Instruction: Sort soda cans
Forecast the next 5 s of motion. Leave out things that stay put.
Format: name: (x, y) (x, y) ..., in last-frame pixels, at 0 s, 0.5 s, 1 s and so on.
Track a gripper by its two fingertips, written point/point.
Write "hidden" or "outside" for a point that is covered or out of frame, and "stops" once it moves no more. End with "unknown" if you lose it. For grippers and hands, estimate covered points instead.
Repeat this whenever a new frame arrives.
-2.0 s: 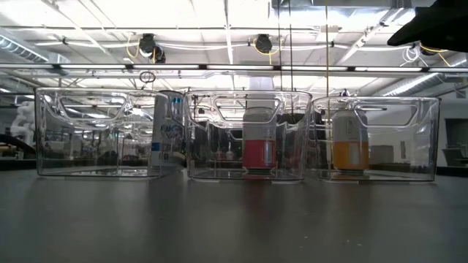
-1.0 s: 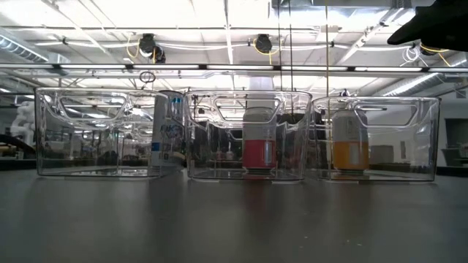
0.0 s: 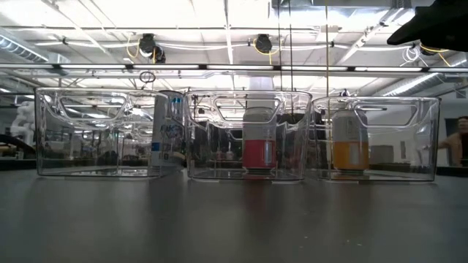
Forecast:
pink and white soda can: hidden hidden hidden hidden hidden hidden hidden (117, 11) (216, 36) (229, 76) (226, 114)
robot's left gripper: outside outside outside outside outside outside outside outside (224, 29)/(233, 6) (231, 76)/(234, 62) (234, 111)/(234, 106)
robot's right gripper: outside/(391, 41) outside/(391, 41) outside/(390, 41) outside/(390, 41) outside/(390, 41) outside/(390, 41) outside/(393, 49) outside outside outside/(466, 99) (423, 20)/(429, 99)

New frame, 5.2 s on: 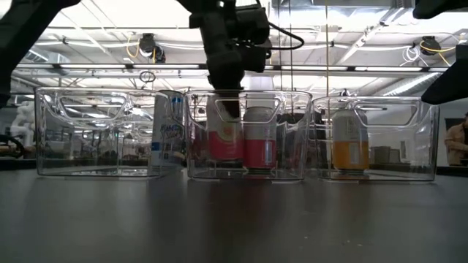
pink and white soda can: (224, 129) (227, 137) stops
robot's left gripper: (238, 117)/(237, 113) (242, 126)/(239, 127) (245, 125)/(243, 126) (242, 125)/(240, 128) (242, 104)/(242, 105) (217, 64)/(227, 55) outside outside outside outside outside
robot's right gripper: (419, 21)/(428, 100) (417, 18)/(429, 99) (416, 18)/(430, 99) (416, 18)/(431, 99) (418, 18)/(431, 99) (439, 9)/(445, 96) outside outside/(462, 119) (420, 65)/(425, 121) (385, 73)/(403, 125) (353, 78)/(382, 127)

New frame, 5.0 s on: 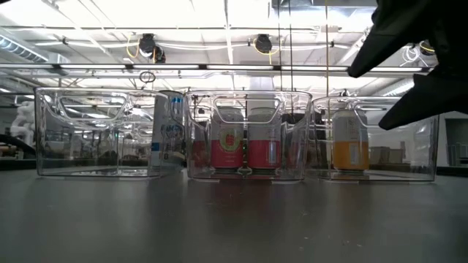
robot's right gripper: (353, 78)/(382, 127) (328, 71)/(360, 121) (322, 62)/(355, 115) (321, 60)/(356, 114) (320, 57)/(354, 112) (318, 52)/(352, 109) (318, 52)/(351, 109) (322, 59)/(353, 113) (328, 65)/(352, 115) (335, 71)/(350, 114) (338, 75)/(350, 115)

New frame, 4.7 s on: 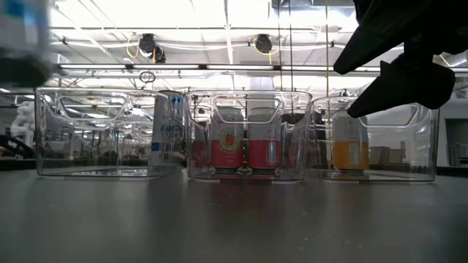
slim silver and blue can: (19, 28) (121, 15) (126, 47) (124, 106) (132, 127) (136, 128) (139, 129) stops
robot's left gripper: outside outside (123, 32)/(130, 19) (129, 93)/(134, 88) (137, 105)/(144, 102) (136, 105)/(145, 102) (136, 106)/(145, 102) (136, 106)/(146, 101) (117, 82)/(127, 76) (109, 35)/(118, 10) (95, 50)/(96, 16)
robot's right gripper: (337, 73)/(350, 114) (336, 74)/(351, 116) (334, 73)/(353, 117) (333, 72)/(354, 117) (332, 72)/(355, 118) (332, 72)/(355, 118) (332, 72)/(355, 118) (332, 72)/(355, 118) (332, 72)/(355, 118) (329, 71)/(354, 118) (312, 7)/(338, 60)

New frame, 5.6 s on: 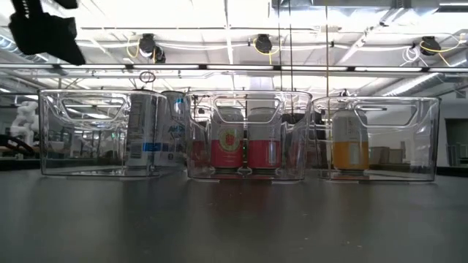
robot's left gripper: (82, 63)/(71, 7) (91, 72)/(86, 20) (116, 69)/(121, 19) (142, 64)/(156, 13) (151, 65)/(167, 17) stops

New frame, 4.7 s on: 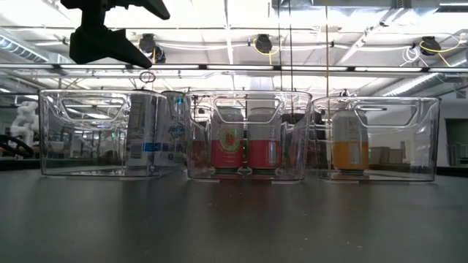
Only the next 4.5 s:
orange and white soda can: hidden hidden hidden hidden hidden (385, 45) (341, 96) (322, 129) (316, 137) (314, 139)
robot's right gripper: outside outside outside outside outside (387, 18)/(389, 36) (343, 83)/(348, 88) (324, 117)/(323, 118) (318, 123)/(313, 123) (316, 124)/(307, 124)

